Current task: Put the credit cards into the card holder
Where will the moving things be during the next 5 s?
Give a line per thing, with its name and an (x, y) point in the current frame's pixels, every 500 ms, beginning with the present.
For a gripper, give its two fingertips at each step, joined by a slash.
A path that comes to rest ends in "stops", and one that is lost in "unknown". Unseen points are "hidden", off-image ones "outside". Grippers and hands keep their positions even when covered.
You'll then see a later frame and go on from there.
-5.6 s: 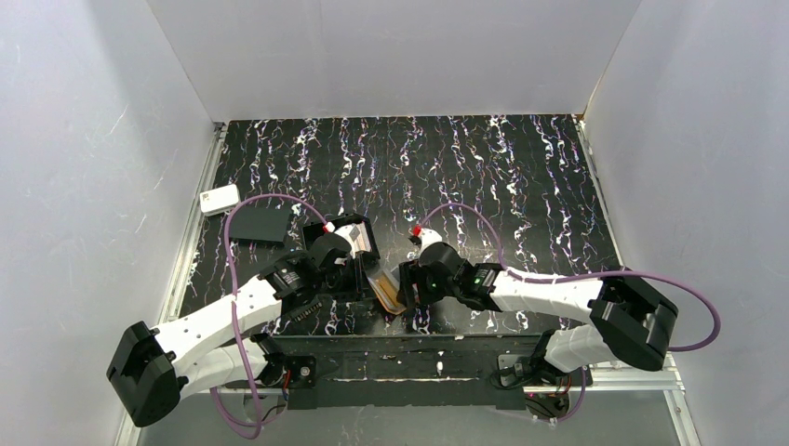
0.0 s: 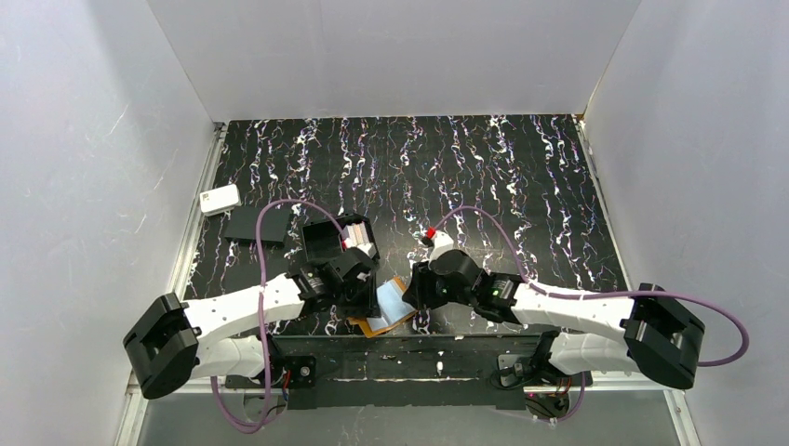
robot's left gripper: (376, 313)/(380, 313) (366, 322)/(368, 322) (379, 310)/(381, 310) (364, 278)/(384, 278) (330, 255)/(357, 245) (334, 243)/(365, 234) (337, 245)/(369, 236) (349, 239)/(373, 231) (357, 236)/(368, 232) (358, 235)/(363, 234) (355, 235)/(357, 235)
robot's right gripper: (403, 297)/(415, 293) (390, 301)/(398, 297) (405, 298)/(414, 295) (410, 288)/(425, 283) (414, 285)/(429, 279) (404, 282)/(420, 276) (400, 278)/(415, 273) stops

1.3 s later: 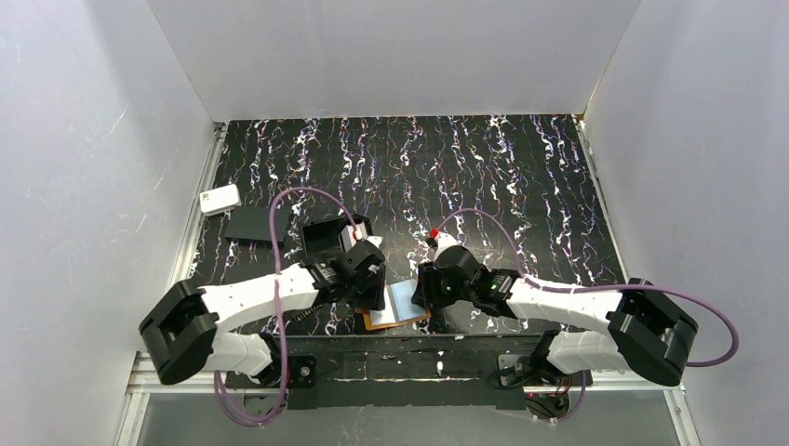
black box of cards: (338, 240) (341, 241) (343, 242) (343, 243) (344, 244) (346, 244) (349, 243) (352, 242) stops
robot's left gripper: (374, 303)/(383, 304) (339, 263)/(369, 257) (334, 243)/(360, 234) (335, 242)/(367, 233) (344, 242)/(374, 232) (354, 237)/(371, 231) (359, 235)/(365, 233) (356, 235)/(359, 234) (351, 237)/(353, 237) (338, 217)/(340, 217) (358, 250)/(360, 250)
robot's right gripper: (413, 299)/(424, 296) (413, 286)/(429, 280) (413, 285)/(429, 279) (400, 281)/(416, 275) (400, 277)/(415, 272) (400, 276)/(415, 271) (400, 276)/(415, 271) (399, 276)/(413, 271) (398, 276)/(413, 271) (399, 276)/(413, 271) (409, 285)/(420, 280)

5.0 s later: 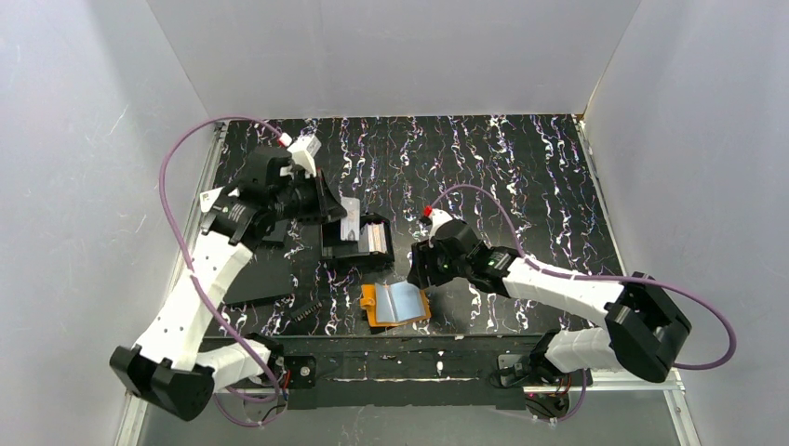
pale grey credit card: (349, 219) (383, 292) (383, 302) stops
robot's left gripper: (345, 212)/(347, 212) (379, 287)/(380, 287) (383, 297)/(385, 297) (377, 304)/(378, 304) (379, 304)/(380, 304) (379, 302)/(380, 302) (381, 303)/(383, 302) (382, 302)/(383, 301) stops
robot's right gripper: (408, 279)/(424, 273) (407, 300)/(413, 296) (413, 298)/(416, 297) stops

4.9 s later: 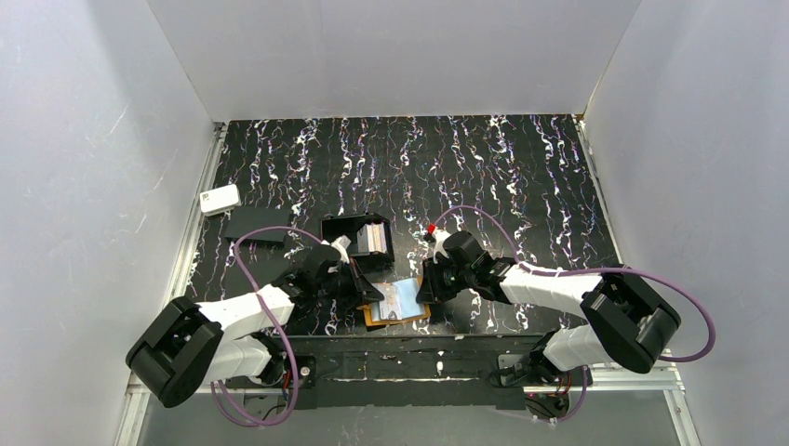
pale grey credit card: (386, 302) (385, 302) (386, 302) (393, 300) (399, 299) (404, 298) (406, 298) (409, 299) (414, 298) stops
robot's left gripper: (382, 296)/(383, 295) (380, 296)/(381, 295) (381, 294)/(382, 294) (388, 295)/(389, 294) (394, 295)/(396, 294) (396, 297)/(401, 294) (390, 303)/(400, 298) (402, 302)/(408, 299) stops
robot's right gripper: (417, 299)/(420, 298) (417, 299)/(420, 298) (417, 299)/(420, 298) (416, 300)/(421, 299) (416, 301)/(421, 299) (418, 302)/(424, 301) (418, 301)/(424, 300) (419, 301)/(424, 300) (415, 296)/(425, 295) (421, 300)/(436, 298) (419, 298)/(433, 296)

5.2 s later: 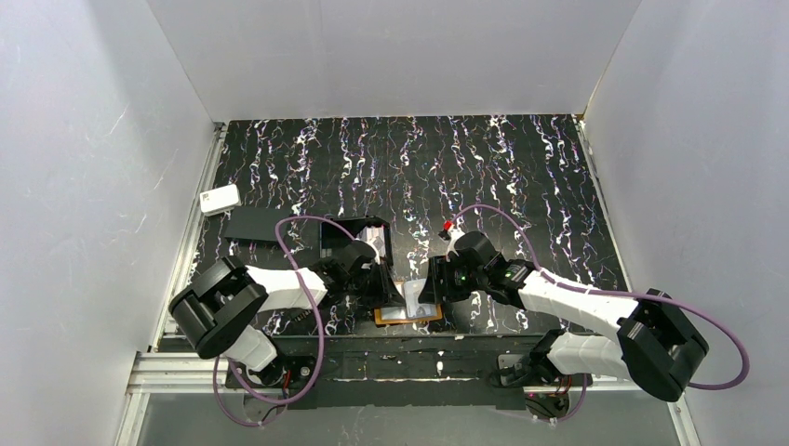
robot's left gripper: (403, 303)/(405, 302) (404, 302)/(407, 301) (407, 306)/(408, 305) (408, 304)/(409, 304) (406, 305)/(409, 304) (389, 301)/(394, 300) (346, 292)/(356, 290) (344, 257)/(366, 249) (349, 245)/(381, 236) (360, 244)/(388, 235) (370, 241)/(384, 236)
robot's right gripper: (419, 299)/(434, 297) (419, 299)/(434, 297) (418, 298)/(433, 296) (415, 298)/(427, 296) (407, 296)/(416, 294) (402, 300)/(412, 298) (381, 308)/(392, 304) (404, 274)/(416, 271) (407, 281)/(420, 277) stops

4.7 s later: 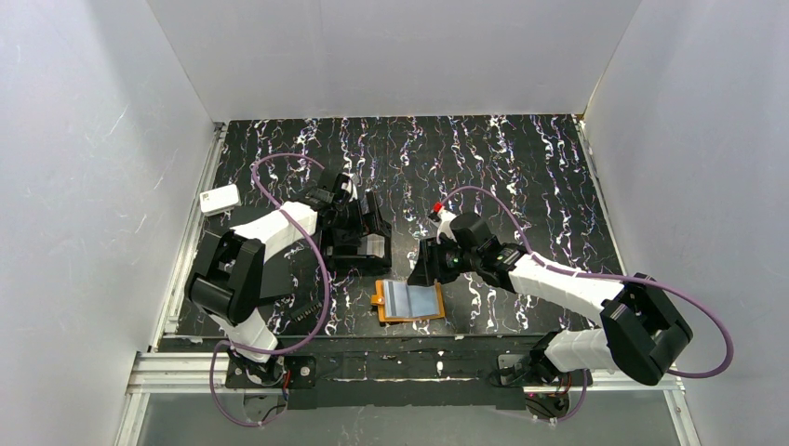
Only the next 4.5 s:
robot's right gripper: (408, 281)/(421, 278) (409, 282)/(421, 279) (409, 282)/(421, 279) (408, 283)/(420, 280) (408, 284)/(420, 281) (407, 285)/(419, 282) (407, 286)/(419, 284) (406, 282)/(418, 281) (400, 250)/(412, 255) (397, 241)/(405, 245)

